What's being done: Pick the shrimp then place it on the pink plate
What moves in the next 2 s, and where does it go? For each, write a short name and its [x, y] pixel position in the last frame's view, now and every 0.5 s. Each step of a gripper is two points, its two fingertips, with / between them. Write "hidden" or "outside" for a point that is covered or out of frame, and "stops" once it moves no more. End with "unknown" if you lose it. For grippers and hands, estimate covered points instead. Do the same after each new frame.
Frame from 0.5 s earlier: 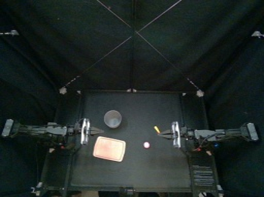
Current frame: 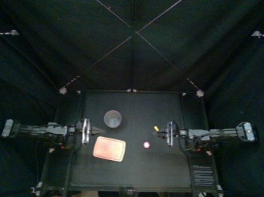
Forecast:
right gripper: [153, 133]/[153, 134] [157, 130]/[157, 131] [159, 132]/[160, 132] [159, 130]/[158, 132] [160, 129]/[157, 132]

